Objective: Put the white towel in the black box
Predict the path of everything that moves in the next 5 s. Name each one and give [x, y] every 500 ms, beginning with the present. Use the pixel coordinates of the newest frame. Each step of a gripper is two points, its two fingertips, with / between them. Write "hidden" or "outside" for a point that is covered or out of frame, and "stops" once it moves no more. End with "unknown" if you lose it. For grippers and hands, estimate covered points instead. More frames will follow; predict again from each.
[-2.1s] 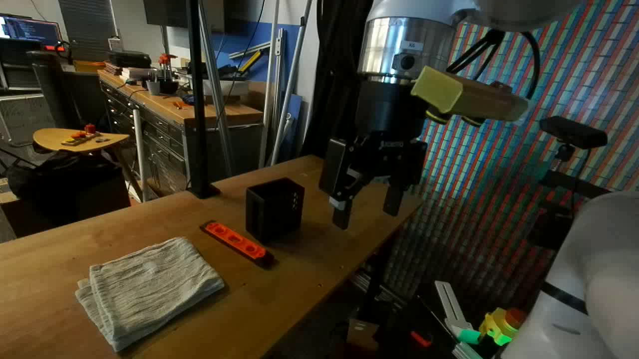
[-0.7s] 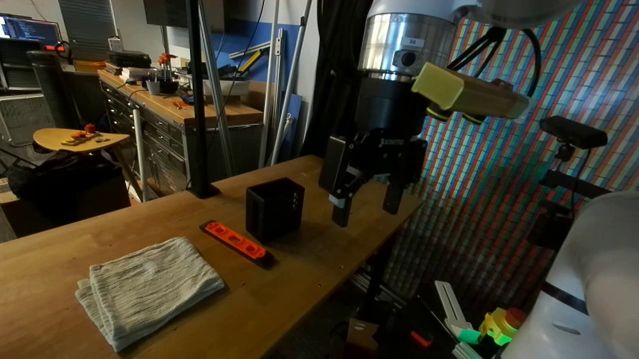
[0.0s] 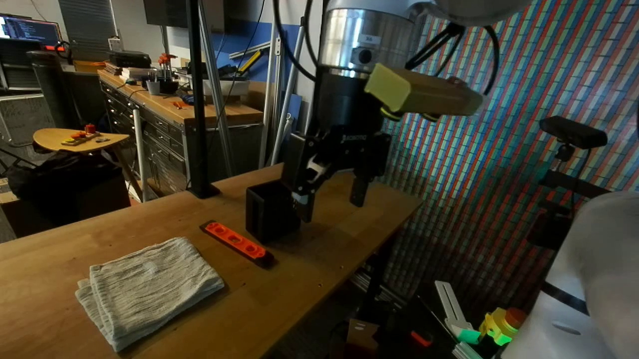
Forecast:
white towel: [149, 290] [149, 290] [149, 290] [149, 290] [149, 290] [149, 291] [145, 295] [143, 298] [148, 292] [153, 285] [186, 250]
gripper: [354, 202]/[306, 215] [256, 198]/[204, 224] [202, 196]/[161, 229] [179, 196]/[144, 224] [162, 232]/[129, 261] [150, 268]/[122, 303] [155, 281]/[133, 317] [147, 303]/[132, 330] [142, 333]/[139, 340] [153, 301]/[152, 302] [183, 230]/[182, 230]

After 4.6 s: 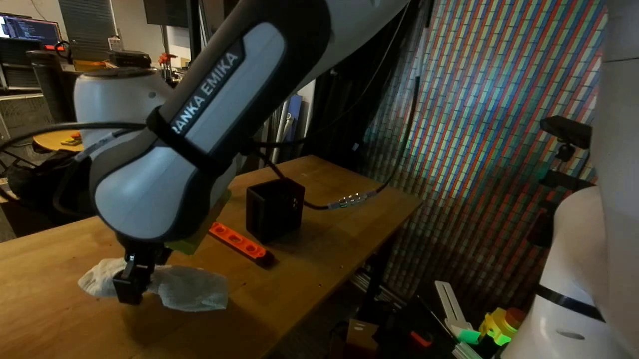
white towel: [154, 284] [194, 242] [233, 199] [263, 167] [278, 173] [278, 187] [272, 197] [262, 200] [256, 203] stops
black perforated box: [275, 210] [275, 210] [275, 210] [275, 210] [275, 210] [273, 210] [267, 212] [257, 216] [250, 220] stops
orange spirit level: [237, 243] [237, 243] [237, 243] [237, 243] [237, 243] [237, 243] [236, 244] [232, 247] [225, 253] [220, 256] [220, 256]
gripper: [156, 284]/[156, 285] [191, 221]/[190, 221] [228, 188]/[228, 189] [256, 156]/[256, 157] [273, 164]/[273, 165] [277, 185]/[276, 186] [269, 198]/[268, 198] [257, 205]/[255, 206] [253, 202]/[240, 209] [252, 182]/[223, 201] [253, 179]/[230, 196]

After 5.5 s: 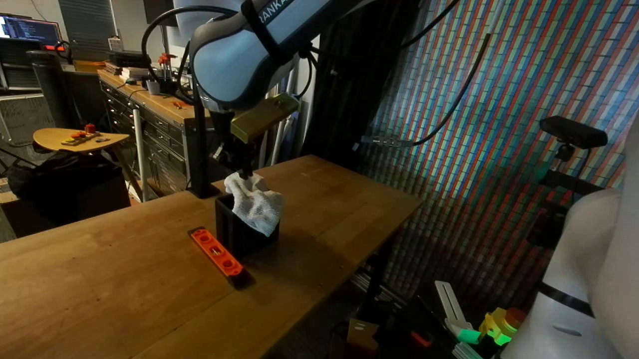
white towel: [253, 204] [250, 204] [248, 204] [243, 209] [238, 214] stops
black perforated box: [247, 222] [246, 222] [246, 222] [241, 224] [235, 226] stops
orange spirit level: [220, 256] [220, 256] [220, 256] [214, 259] [208, 263] stops
gripper: [249, 173]/[244, 177] [251, 175]/[250, 176] [250, 201]/[249, 202] [247, 227]/[246, 228] [242, 228]/[241, 229] [236, 218]/[234, 220] [236, 192]/[234, 193] [227, 186]/[225, 188] [223, 202]/[223, 204] [225, 206]/[225, 209] [240, 198]/[240, 201]

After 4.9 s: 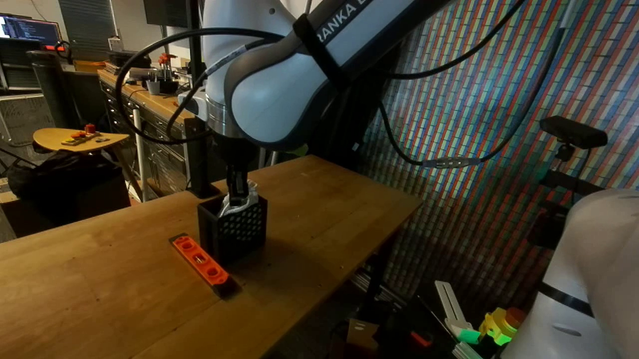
white towel: [237, 211] [237, 211] [237, 211] [236, 213] [236, 214] [236, 215] [237, 217] [237, 218] [237, 219] [236, 227] [234, 228]
orange spirit level: [203, 264] [203, 264] [203, 264] [203, 264] [203, 264] [203, 264] [203, 264] [203, 264] [201, 265] [192, 271] [189, 272]
gripper: [234, 201]/[235, 203] [247, 188]/[250, 198] [244, 178]/[251, 203] [240, 183]/[248, 211] [240, 199]/[244, 213] [238, 200]/[238, 202] [228, 211]/[229, 213] [221, 219]/[222, 221] [224, 218]/[225, 225] [224, 220]/[220, 231] [227, 212]/[227, 214]

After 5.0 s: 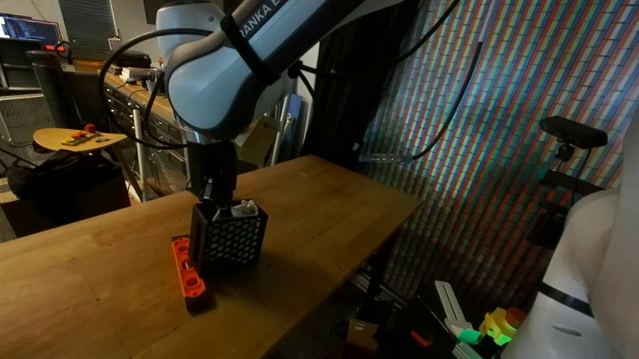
white towel: [234, 228] [234, 228] [235, 228] [235, 230] [239, 234] [240, 236] [244, 242] [244, 242] [248, 241] stops
black perforated box: [229, 236] [230, 236] [231, 236] [231, 237] [235, 241] [236, 242] [241, 244] [241, 245] [244, 246] stops
gripper: [227, 212]/[227, 214] [232, 210]/[231, 211] [229, 210]/[228, 212] [227, 226]/[226, 228] [229, 232]/[228, 234] [233, 231]/[231, 233] [249, 244]/[248, 245] [248, 244]/[245, 246] [257, 233]/[243, 246] [266, 221]/[249, 237] [258, 225]/[255, 227]

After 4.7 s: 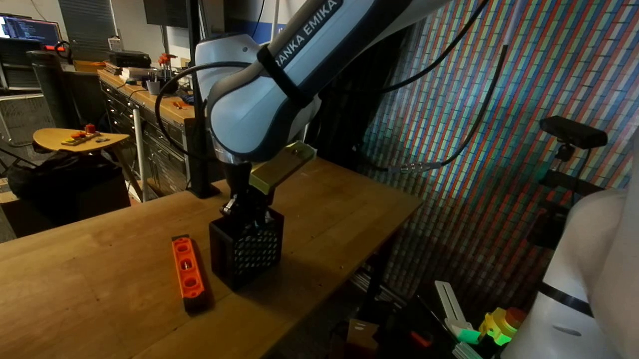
gripper: [262, 224]/[252, 233] [261, 216]/[258, 219] [266, 200]/[263, 202] [269, 206]/[266, 208] [268, 206]/[265, 208] [267, 206]/[264, 208] [262, 208]/[260, 210] [260, 211]/[258, 213] [260, 210]/[258, 213] [261, 215]/[259, 218] [261, 223]/[259, 226]

